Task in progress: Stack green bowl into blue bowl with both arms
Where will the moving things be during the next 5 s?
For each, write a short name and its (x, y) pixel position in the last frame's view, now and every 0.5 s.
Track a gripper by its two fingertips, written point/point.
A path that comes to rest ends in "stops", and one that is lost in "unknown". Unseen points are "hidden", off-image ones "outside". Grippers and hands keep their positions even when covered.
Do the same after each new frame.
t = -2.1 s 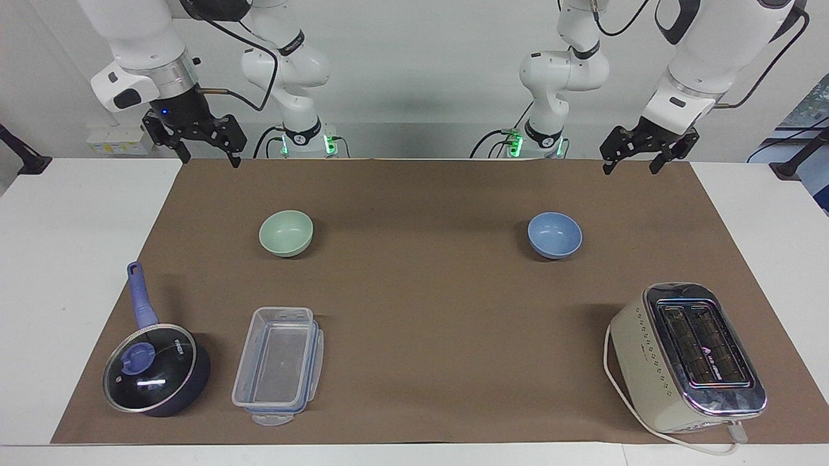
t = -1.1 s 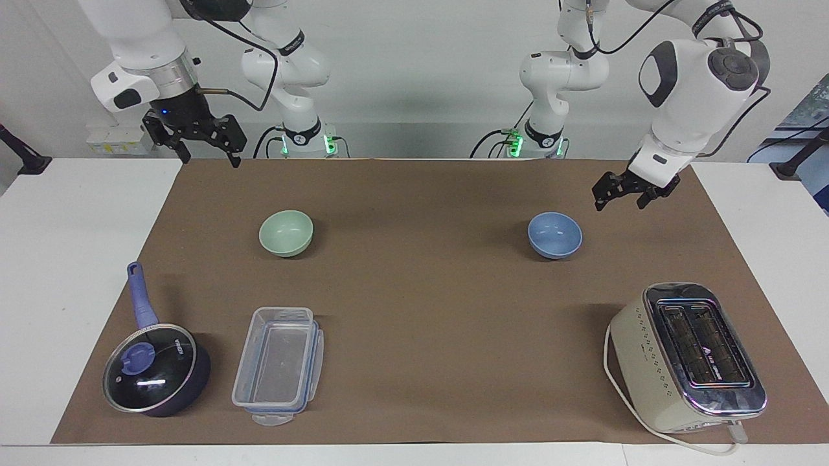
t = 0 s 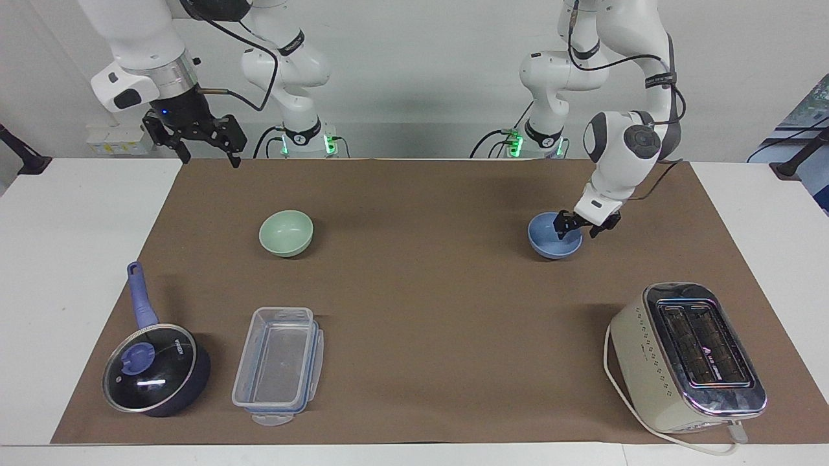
blue bowl: (554, 234) (550, 237) (532, 236) (487, 230) (446, 227) stops
robot's left gripper: (564, 240)/(588, 238) (575, 240)/(577, 240) (554, 238)/(555, 238) (489, 227)/(491, 227) (465, 231)/(475, 230) (494, 237)/(528, 234) (573, 222)/(612, 222) (616, 189)/(659, 189) stops
robot's right gripper: (189, 160)/(235, 164) (189, 160)/(235, 164) (189, 160)/(235, 164) (189, 160)/(235, 164) (188, 162)/(234, 167) (190, 181)/(234, 185) (213, 211)/(253, 216) (241, 228)/(277, 232) (247, 240)/(281, 244) (250, 240)/(282, 243) (260, 241)/(277, 242)

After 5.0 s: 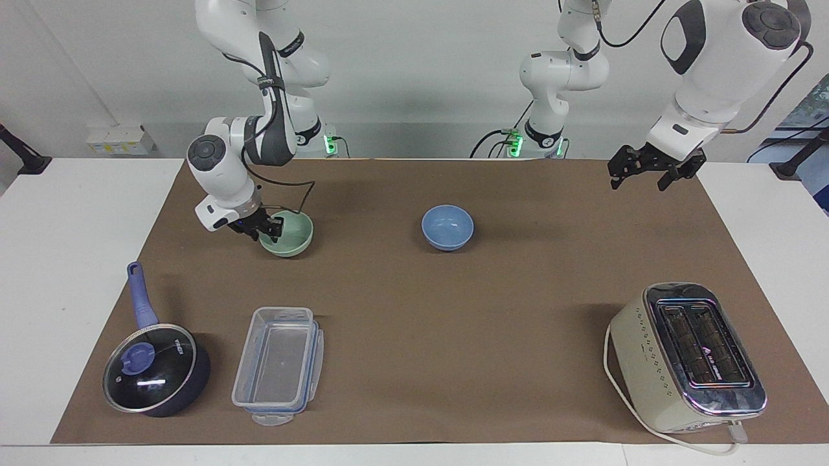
green bowl: (286, 233) (289, 237) (337, 227) (397, 215) (430, 212) (444, 212) (450, 215) (451, 219) stops
robot's right gripper: (259, 240)/(277, 242) (267, 240)/(269, 240) (306, 233)/(308, 232) (374, 220)/(376, 219) (411, 217)/(413, 217) (427, 220)/(429, 220) (430, 224)/(431, 224) (428, 225)/(430, 225) (416, 224)/(435, 222) (331, 214)/(368, 215) (232, 205)/(274, 211)

